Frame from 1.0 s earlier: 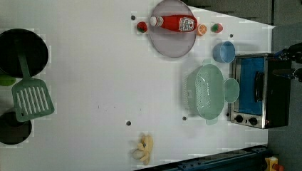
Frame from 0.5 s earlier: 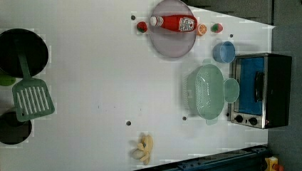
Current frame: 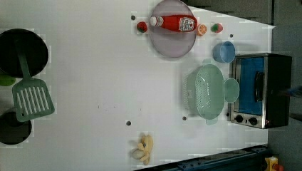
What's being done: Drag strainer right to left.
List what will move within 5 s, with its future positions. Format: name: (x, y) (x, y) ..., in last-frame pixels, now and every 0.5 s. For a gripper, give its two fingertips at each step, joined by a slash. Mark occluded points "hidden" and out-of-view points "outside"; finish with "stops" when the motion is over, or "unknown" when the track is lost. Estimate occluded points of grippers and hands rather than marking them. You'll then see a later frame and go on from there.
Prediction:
green oval strainer: (205, 92) (205, 92) (205, 92) (202, 93) (195, 95) (186, 97) (176, 98) (161, 98) (148, 96) (135, 94) (123, 95)
black robot gripper: (278, 93)/(296, 115) (217, 92)/(226, 113) (202, 80)/(206, 100) (188, 84)/(192, 105) (183, 84)/(188, 104) (177, 85)/(179, 106) (164, 83)/(167, 106) (148, 83)/(151, 106) (134, 79)/(136, 103) (118, 76)/(119, 101) (101, 78)/(104, 103)

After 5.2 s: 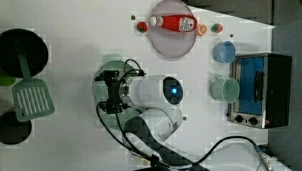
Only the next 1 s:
black robot gripper: (95, 79)/(98, 105) (105, 92)/(111, 116) (166, 64)/(178, 89)

